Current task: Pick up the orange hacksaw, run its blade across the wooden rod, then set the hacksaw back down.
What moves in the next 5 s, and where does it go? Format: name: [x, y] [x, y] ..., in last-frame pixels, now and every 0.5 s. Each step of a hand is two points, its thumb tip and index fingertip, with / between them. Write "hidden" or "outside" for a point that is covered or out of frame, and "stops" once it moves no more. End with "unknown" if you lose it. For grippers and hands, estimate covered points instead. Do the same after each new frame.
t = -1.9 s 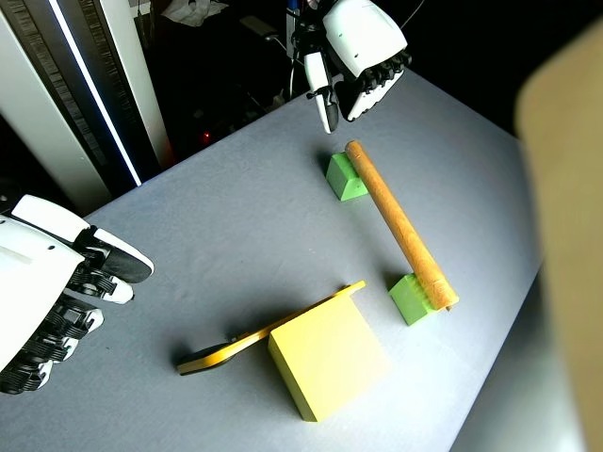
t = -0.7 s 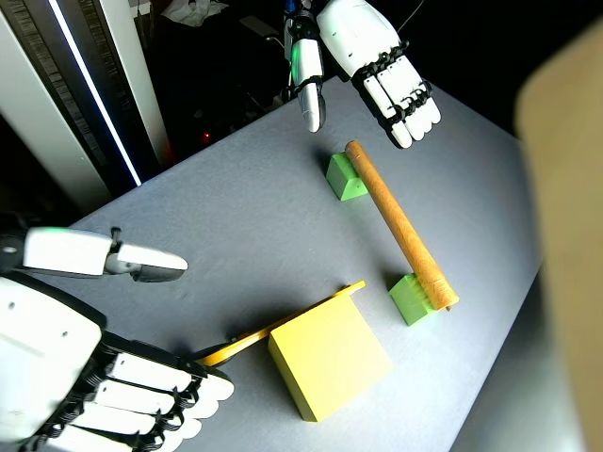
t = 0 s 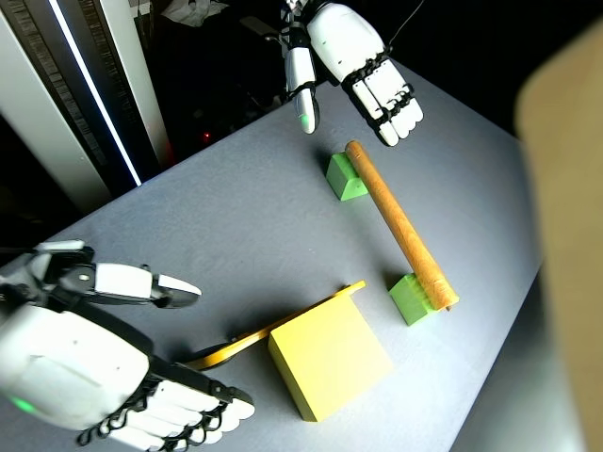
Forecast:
orange hacksaw: [264, 333] [264, 333] [264, 333] [264, 333] [264, 333] [264, 333] [263, 328] [262, 319] [248, 313] [243, 284] [266, 258]
left robot hand: [200, 294]/[253, 408] [231, 310]/[271, 409] [234, 314]/[275, 397] [242, 312]/[284, 392] [247, 310]/[289, 389] [248, 309]/[289, 388] [247, 308]/[278, 369] [244, 306]/[258, 336] [228, 303]/[238, 321] [225, 274]/[240, 292] [237, 248]/[271, 271]
right robot hand: [309, 132]/[392, 144] [296, 135]/[372, 147] [287, 142]/[361, 154] [283, 142]/[356, 155] [282, 144]/[355, 157] [282, 148]/[354, 160] stops

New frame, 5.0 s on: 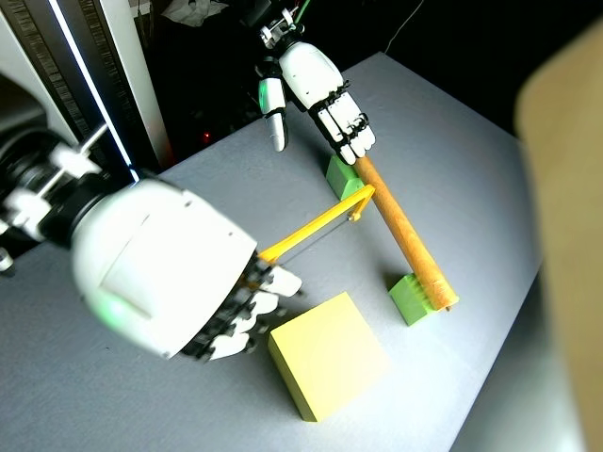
orange hacksaw: [266, 258] [318, 216] [322, 209] [338, 191] [353, 173] [369, 167] [385, 181] [385, 188] [374, 191] [364, 193] [366, 200]
left robot hand: [237, 248]/[271, 271] [311, 179]/[341, 186] [318, 171]/[353, 184] [335, 156]/[374, 167] [353, 141]/[395, 150] [370, 137]/[412, 146] [387, 149]/[422, 163] [386, 157]/[417, 173] [372, 162]/[402, 178] [358, 167]/[386, 183] [361, 176]/[388, 192]

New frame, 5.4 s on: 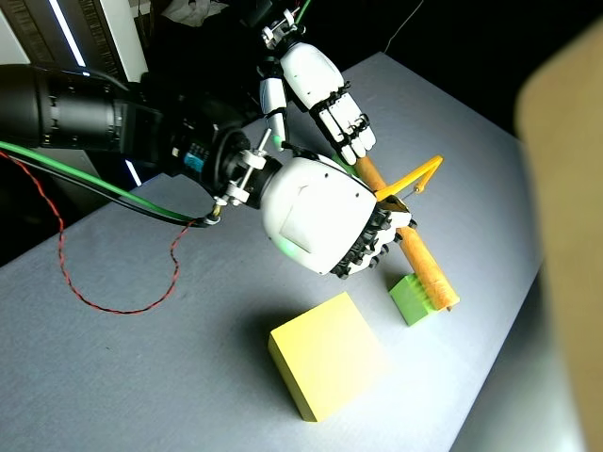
orange hacksaw: [368, 206] [362, 213] [356, 219] [342, 219] [303, 202] [262, 210] [245, 239] [242, 259] [250, 266] [263, 271] [264, 272]
left robot hand: [363, 184]/[389, 199] [358, 190]/[385, 205] [354, 197]/[381, 212] [344, 194]/[373, 210] [309, 176]/[340, 189] [269, 185]/[296, 196] [249, 219]/[272, 229] [240, 245]/[261, 256] [238, 250]/[269, 277] [235, 243]/[281, 292] [218, 225]/[257, 281]
right robot hand: [280, 150]/[351, 164] [280, 150]/[351, 164] [280, 150]/[351, 164] [280, 150]/[351, 164] [279, 150]/[351, 164] [279, 151]/[351, 165] [279, 152]/[352, 168] [287, 151]/[361, 166] [298, 144]/[376, 160] [292, 137]/[374, 160] [277, 134]/[344, 161]

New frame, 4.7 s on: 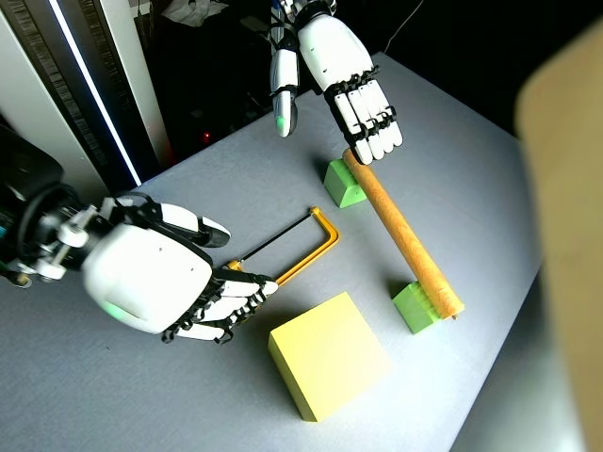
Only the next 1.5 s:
left robot hand: [229, 236]/[277, 286] [211, 217]/[244, 278] [212, 213]/[169, 245] [209, 227]/[174, 245]
right robot hand: [284, 136]/[367, 163] [273, 133]/[330, 159] [274, 138]/[298, 139] [258, 145]/[280, 143]

